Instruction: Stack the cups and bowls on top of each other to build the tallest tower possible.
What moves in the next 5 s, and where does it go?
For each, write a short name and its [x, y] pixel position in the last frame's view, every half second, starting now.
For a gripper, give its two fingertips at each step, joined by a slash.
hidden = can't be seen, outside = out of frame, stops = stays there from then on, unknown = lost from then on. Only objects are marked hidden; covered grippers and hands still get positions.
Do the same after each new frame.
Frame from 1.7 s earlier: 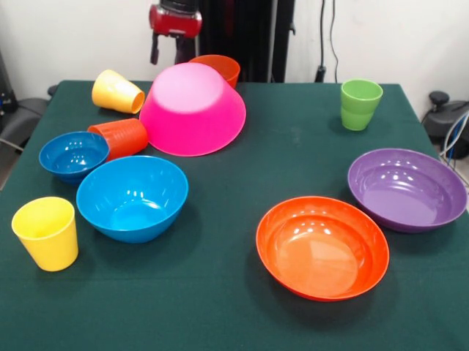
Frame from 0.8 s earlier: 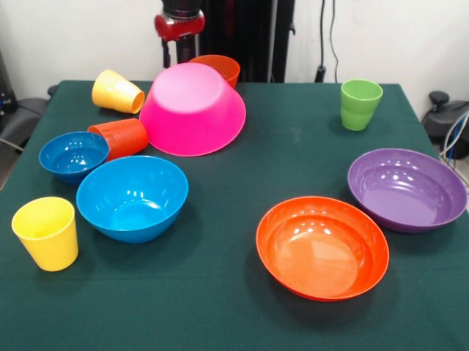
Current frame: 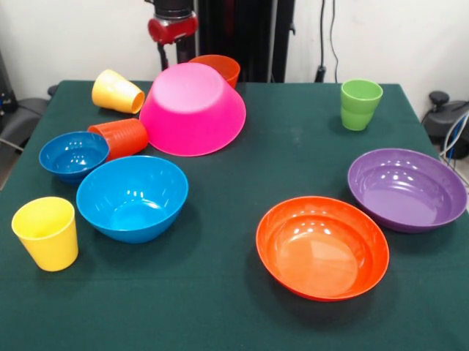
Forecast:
small orange bowl: [213, 76] [219, 78] [233, 80] [246, 89] [269, 83] [272, 90] [274, 94] stops
large pink bowl: [192, 110] [196, 111] [204, 117] [203, 132] [199, 139] stops
red and black gripper: [166, 72]/[184, 67] [178, 77]/[192, 70] [191, 77]/[205, 71] [209, 76]/[221, 71] [219, 81]/[230, 80] [223, 88]/[233, 87] [228, 91]/[236, 90] [230, 85]/[236, 84] [226, 83]/[230, 81] [220, 87]/[220, 83] [216, 85]/[213, 79]

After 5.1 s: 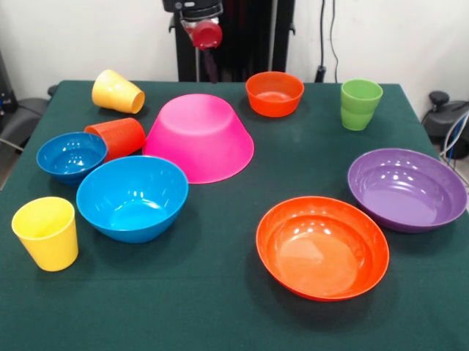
red and black gripper: [215, 83]/[212, 77] [216, 73]/[214, 68] [217, 75]/[215, 70] [219, 77]/[217, 71] [222, 78]/[219, 71] [207, 79]/[207, 72] [173, 82]/[181, 75] [172, 79]/[185, 73] [173, 76]/[189, 70] [193, 69]/[208, 64] [210, 68]/[226, 62]

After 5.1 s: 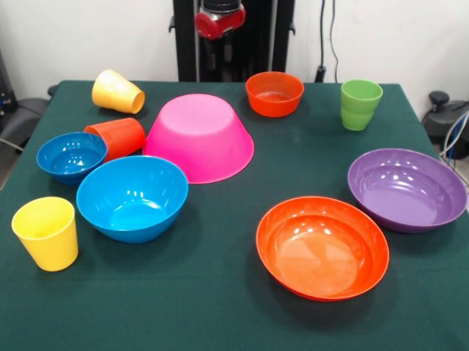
red and black gripper: [212, 68]/[228, 61] [220, 69]/[237, 61] [233, 78]/[250, 71] [252, 82]/[268, 75] [255, 87]/[271, 79] [253, 89]/[270, 82] [252, 84]/[269, 76] [249, 73]/[265, 66] [247, 67]/[262, 60] [245, 71]/[260, 64] [245, 81]/[261, 74]

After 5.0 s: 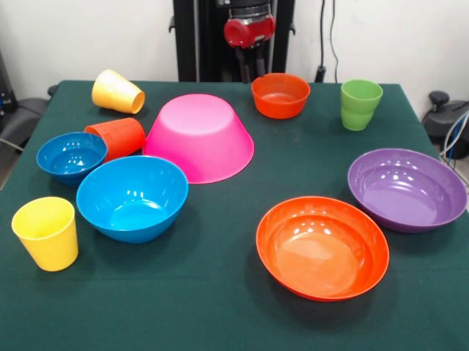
small orange bowl: [281, 95] [281, 95] [274, 91] [265, 88] [263, 88] [265, 91] [268, 93] [273, 100] [279, 110] [280, 109] [286, 107]
red and black gripper: [245, 82]/[262, 75] [240, 87]/[257, 81] [228, 92]/[246, 87] [227, 93]/[245, 88] [229, 93]/[247, 88] [229, 92]/[247, 87] [229, 92]/[248, 87] [238, 94]/[255, 88] [248, 93]/[264, 87] [248, 94]/[264, 88] [247, 100]/[262, 94]

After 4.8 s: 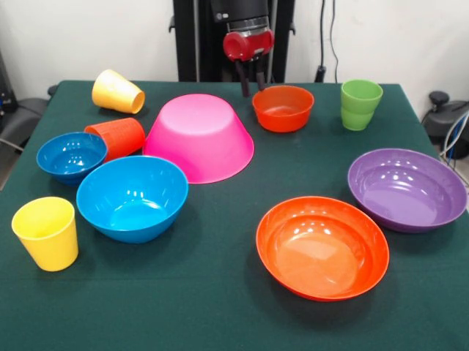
small orange bowl: [283, 108] [292, 104] [301, 112] stops
red and black gripper: [246, 97]/[262, 91] [248, 108]/[263, 101] [279, 89]/[286, 80] [278, 81]/[284, 73] [267, 88]/[273, 80] [249, 115]/[255, 107] [248, 128]/[255, 119] [260, 124]/[265, 114] [277, 109]/[279, 99] [279, 105]/[283, 96] [268, 113]/[277, 104]

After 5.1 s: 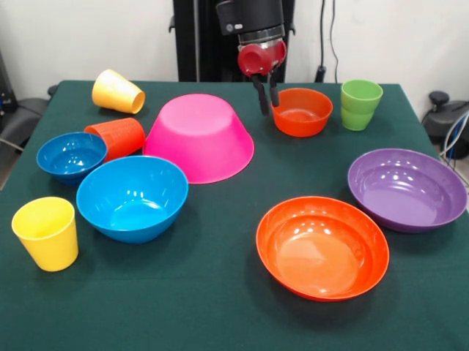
red and black gripper: [265, 115]/[276, 106] [261, 121]/[275, 113] [262, 121]/[276, 113] [267, 119]/[280, 111] [272, 118]/[284, 110] [273, 116]/[285, 107] [277, 107]/[286, 97] [285, 94]/[293, 85] [279, 92]/[289, 84] [273, 102]/[284, 94] [270, 108]/[284, 101]

